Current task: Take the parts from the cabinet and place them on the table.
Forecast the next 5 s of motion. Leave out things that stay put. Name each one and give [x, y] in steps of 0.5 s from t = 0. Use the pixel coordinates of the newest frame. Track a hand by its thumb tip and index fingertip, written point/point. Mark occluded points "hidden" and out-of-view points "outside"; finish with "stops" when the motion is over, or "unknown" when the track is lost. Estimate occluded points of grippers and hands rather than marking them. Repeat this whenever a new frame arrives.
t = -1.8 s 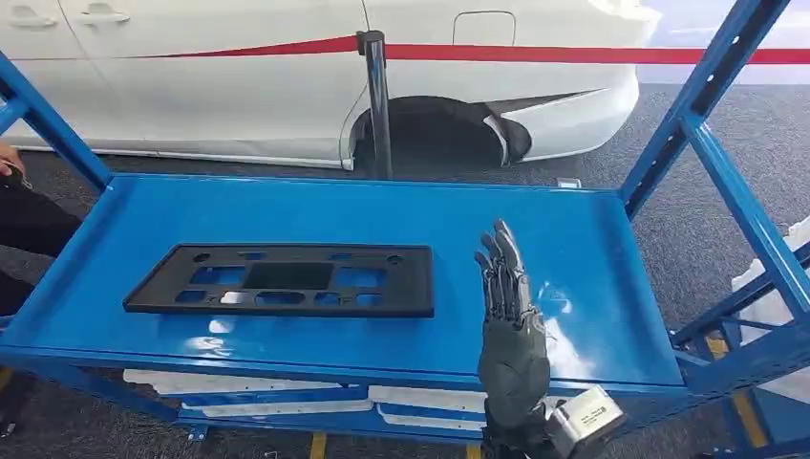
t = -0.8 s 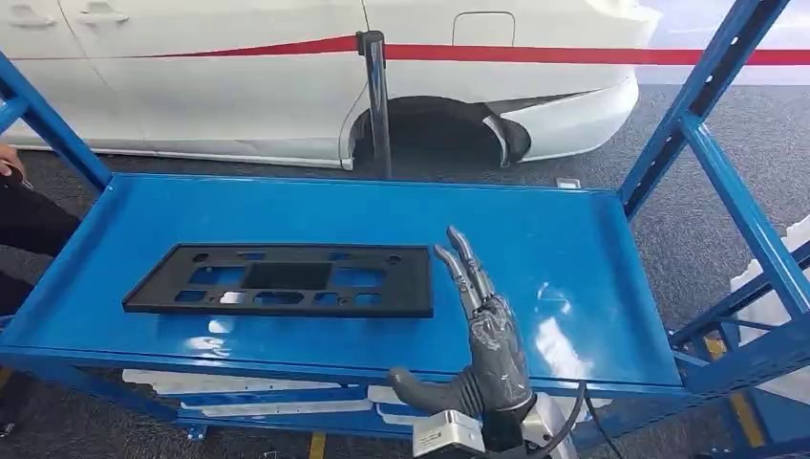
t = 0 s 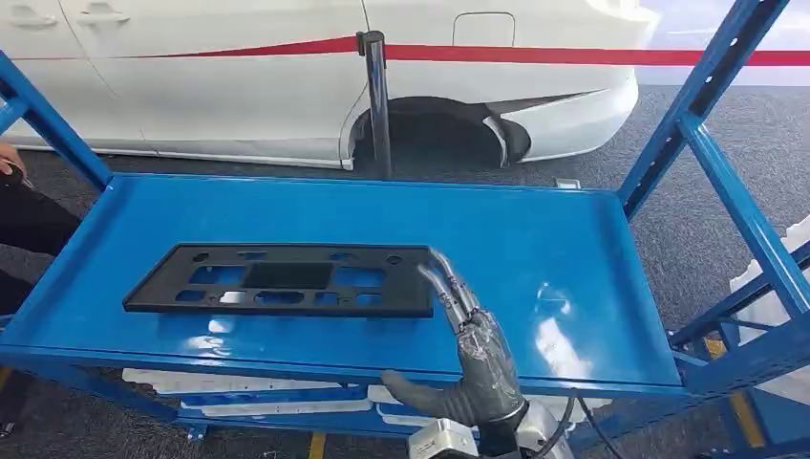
right robot hand: [385, 377]/[419, 266] [357, 400]/[387, 293] [335, 411]/[365, 304] [332, 393]/[370, 289] [333, 384]/[358, 291] [330, 375]/[340, 297] [327, 366]/[321, 303] [324, 363]/[303, 314] [322, 371]/[286, 336] [319, 380]/[269, 357] [341, 361]/[303, 327]

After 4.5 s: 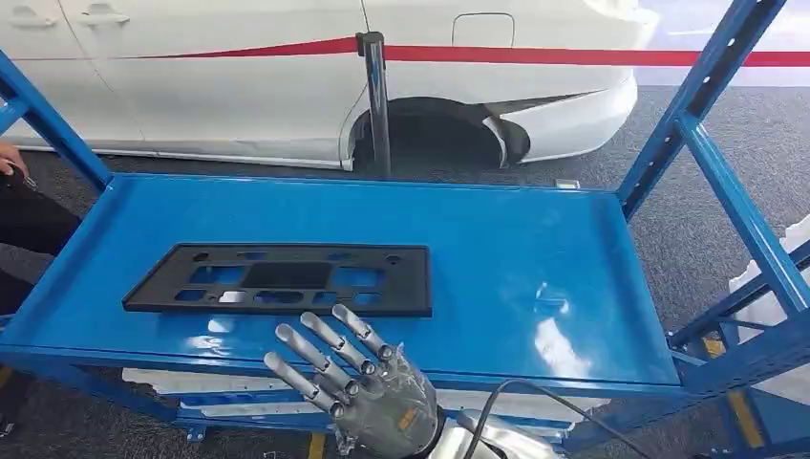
right robot hand: [319, 380]/[268, 359] [343, 360]/[305, 325] [367, 340]/[342, 292] [401, 319]/[384, 263] [416, 315]/[395, 260] [408, 333]/[374, 280] [399, 344]/[359, 293] [389, 348]/[349, 299] [378, 351]/[339, 304] [397, 324]/[370, 274] [413, 302]/[392, 250]

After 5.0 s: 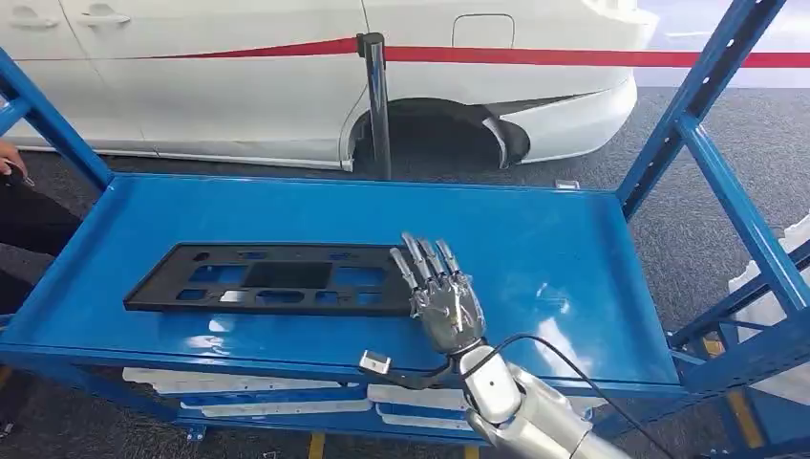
right robot hand: [413, 302]/[392, 250] [408, 305]/[386, 254] [403, 308]/[379, 258] [393, 318]/[366, 268] [380, 331]/[350, 282] [365, 336]/[334, 287] [368, 324]/[340, 274] [376, 312]/[351, 262] [378, 304]/[356, 255] [380, 299]/[372, 285] [380, 298]/[374, 284]

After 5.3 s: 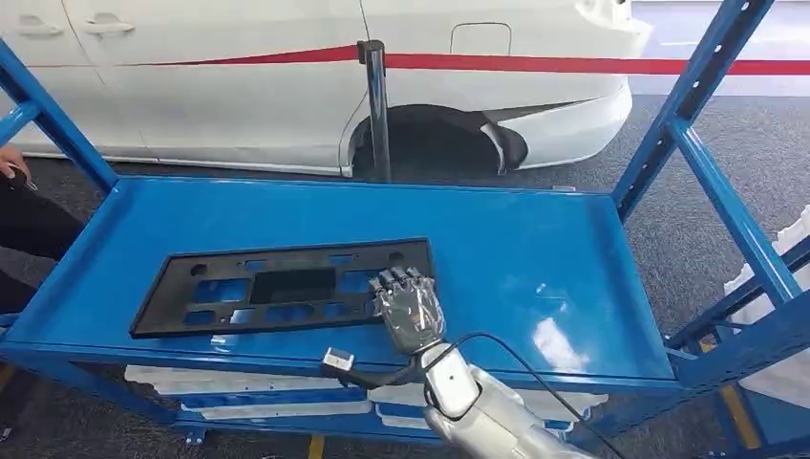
black plastic license plate bracket: [289, 288] [290, 288] [253, 200] [591, 70] [628, 106] [664, 143] [689, 173] [697, 194] [696, 199] [693, 201] [692, 205]
right robot hand: [381, 297]/[375, 283] [383, 292]/[377, 278] [404, 255]/[402, 240] [559, 158]/[580, 171] [622, 187]/[619, 181] [685, 215]/[658, 191] [722, 235]/[683, 206] [722, 243]/[689, 231] [709, 245]/[682, 235] [696, 245]/[673, 235] [692, 247]/[668, 238]

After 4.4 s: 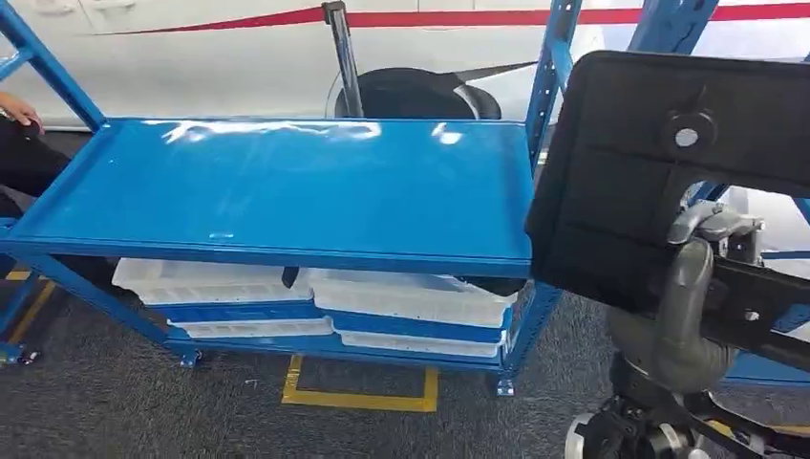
black plastic license plate bracket: [694, 200] [692, 204] [690, 208] [691, 213] [690, 218] [691, 221] [692, 222] [696, 222] [697, 224] stops
right robot hand: [697, 245]/[673, 235] [693, 247]/[669, 237] [689, 249]/[665, 240] [686, 253]/[662, 244] [684, 257]/[661, 248] [687, 262]/[663, 252] [686, 264]/[662, 254] [701, 268]/[676, 256] [700, 268]/[675, 257] [704, 272]/[680, 262] [704, 272]/[680, 262]

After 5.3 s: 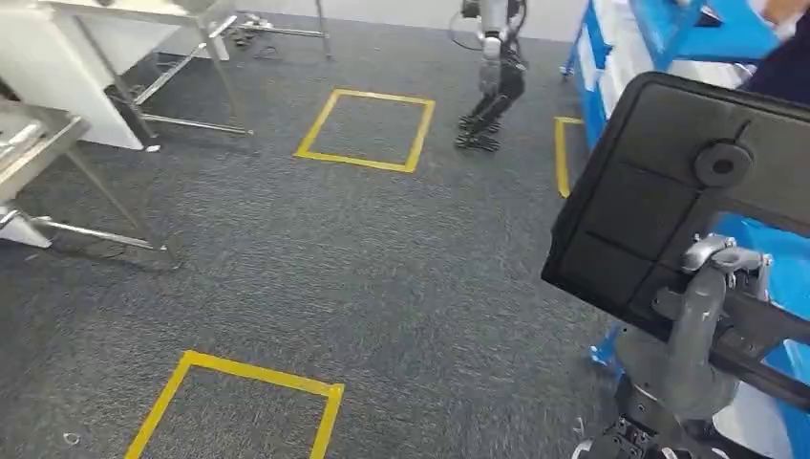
black plastic license plate bracket: [705, 227] [706, 227] [706, 229] [707, 231] [709, 235] [711, 235] [714, 239] [708, 246] [687, 232] [674, 218] [670, 214]
right robot hand: [711, 273]/[687, 262] [713, 273]/[689, 262] [715, 274]/[690, 262] [716, 275]/[692, 264] [720, 278]/[695, 266] [720, 277]/[695, 266] [723, 278]/[699, 268] [715, 280]/[690, 270] [668, 258]/[648, 249] [639, 239]/[622, 231] [633, 235]/[618, 226]

